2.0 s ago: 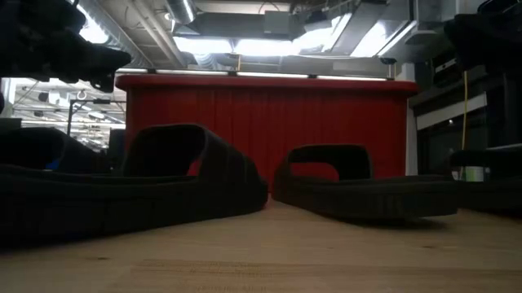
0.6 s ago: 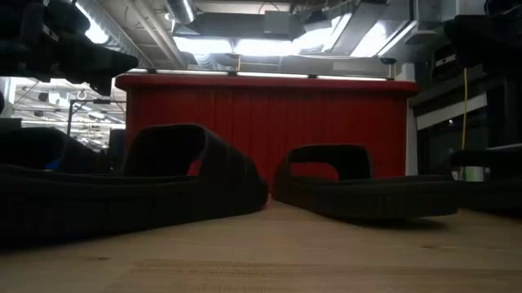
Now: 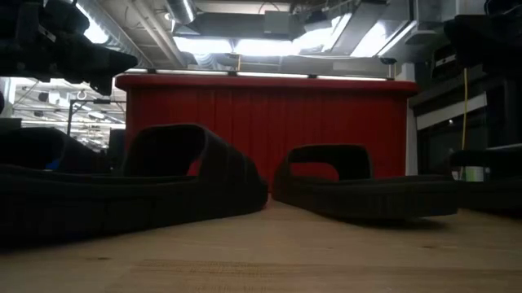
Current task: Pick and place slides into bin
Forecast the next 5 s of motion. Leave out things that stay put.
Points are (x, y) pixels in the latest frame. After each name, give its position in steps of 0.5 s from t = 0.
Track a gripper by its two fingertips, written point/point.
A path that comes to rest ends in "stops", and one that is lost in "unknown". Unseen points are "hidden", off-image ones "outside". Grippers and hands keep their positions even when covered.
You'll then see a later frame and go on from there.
left gripper: (137, 59)/(135, 63) (140, 62)/(138, 66) (134, 36)/(132, 41) (141, 7)/(139, 12) (164, 10)/(162, 15) outside outside outside outside outside outside
right gripper: (444, 24)/(446, 30) (438, 11)/(440, 16) outside outside outside outside outside outside (498, 88)/(519, 88) (493, 126)/(517, 126) (492, 155)/(515, 155)

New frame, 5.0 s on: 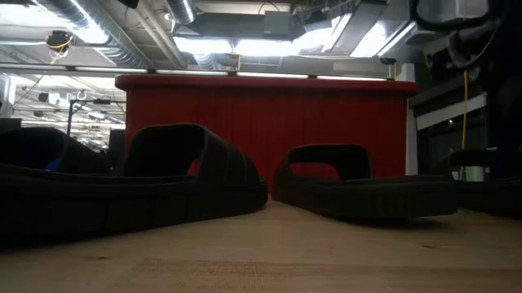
black slide sandal: (502, 186) (502, 186) (502, 186) (499, 183) (482, 161) (444, 100) (374, 28) (330, 4) (330, 13) (337, 29) (339, 37)
right gripper: (492, 155)/(515, 155) (485, 160)/(510, 156) (479, 166)/(505, 158) (472, 166)/(495, 156) (459, 139)/(472, 133) (424, 68)/(436, 63) outside outside outside (331, 16)/(339, 16) (333, 25)/(341, 24)

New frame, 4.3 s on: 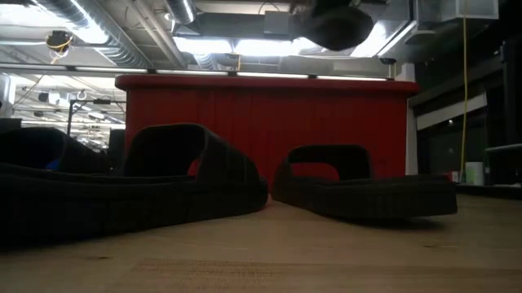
black slide sandal: (336, 25) (338, 34) (340, 42) (341, 47) hidden hidden hidden hidden hidden hidden hidden
right gripper: (330, 12)/(338, 12) (332, 21)/(340, 21) (333, 30)/(342, 30) (334, 48)/(342, 47) (334, 79)/(342, 79) (334, 110)/(342, 110) (338, 133)/(346, 133) (340, 137)/(348, 137) (343, 147)/(351, 147) (342, 150)/(354, 150) (340, 150)/(358, 150)

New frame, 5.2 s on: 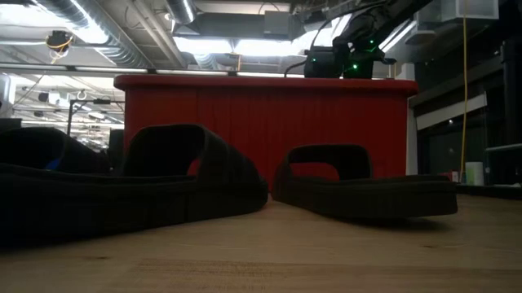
right gripper: (339, 151)/(360, 151) (336, 140)/(355, 140) (334, 130)/(350, 130) (331, 110)/(342, 109) (327, 74)/(332, 72) (319, 35)/(324, 34) outside outside outside (378, 24)/(384, 29) (379, 26)/(386, 30)

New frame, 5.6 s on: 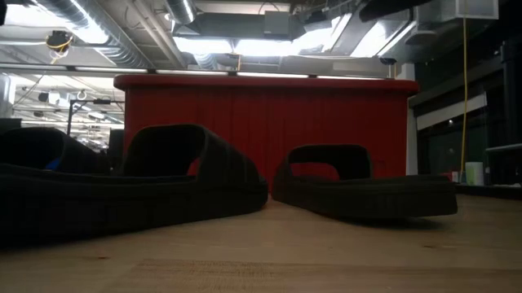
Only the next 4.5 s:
black slide sandal: (361, 186) (361, 186) (361, 186) (361, 186) (356, 153) (350, 112) (344, 71) (291, 18) (287, 8) (298, 10)
right gripper: (360, 15)/(365, 20) (346, 67)/(358, 71) (336, 109)/(352, 113) (324, 147)/(344, 151) (318, 123)/(336, 126) (314, 82)/(329, 85) (309, 42)/(321, 45) outside outside outside

